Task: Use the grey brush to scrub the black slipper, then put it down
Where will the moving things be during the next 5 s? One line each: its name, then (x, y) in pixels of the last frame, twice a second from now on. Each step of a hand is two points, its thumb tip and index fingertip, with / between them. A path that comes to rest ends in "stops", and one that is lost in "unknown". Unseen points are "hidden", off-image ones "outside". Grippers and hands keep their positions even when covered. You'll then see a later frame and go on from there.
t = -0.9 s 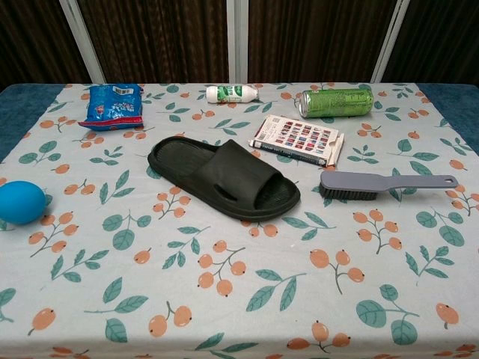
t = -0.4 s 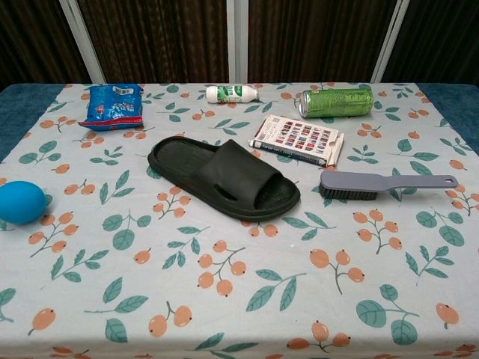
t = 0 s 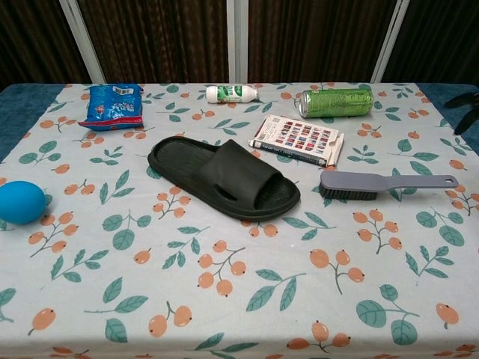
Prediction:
grey brush: (382, 184) (382, 184) (382, 184) (380, 181) (377, 172) (384, 136) (382, 77) (369, 71) (354, 91) (321, 121) (288, 146)
left robot hand: outside outside outside outside outside outside (85, 141)/(136, 64) (134, 164)/(184, 104) (161, 178)/(209, 138) (163, 179)/(210, 145) (164, 180)/(211, 145)
right robot hand: (478, 168)/(457, 132) (428, 209)/(398, 168) (420, 209)/(400, 175) (407, 205)/(393, 171) (398, 186)/(394, 168) (400, 147)/(403, 136) (403, 90)/(409, 81) (391, 82)/(395, 72) (376, 101)/(380, 88) (346, 125)/(348, 112) (314, 147)/(312, 134)

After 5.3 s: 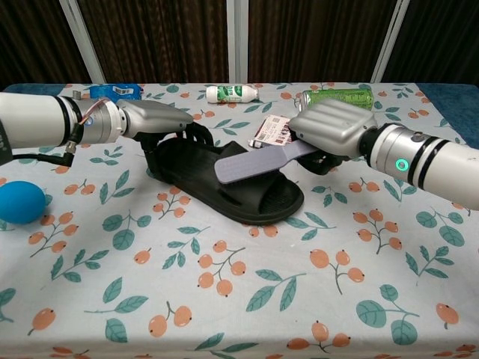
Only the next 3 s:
grey brush: (273, 159) (271, 140) (286, 163) (268, 163) (313, 146) (354, 160) (361, 171)
left robot hand: (164, 180)/(211, 146) (163, 180)/(210, 146) (160, 181)/(208, 147) (159, 182)/(207, 147) (159, 178)/(211, 138) (135, 138)/(177, 81) (38, 115)/(68, 43)
right robot hand: (299, 159)/(294, 146) (297, 142)/(294, 128) (310, 162)/(306, 148) (292, 162)/(287, 148) (335, 148)/(334, 133) (381, 169)/(372, 149) (430, 162)/(393, 101)

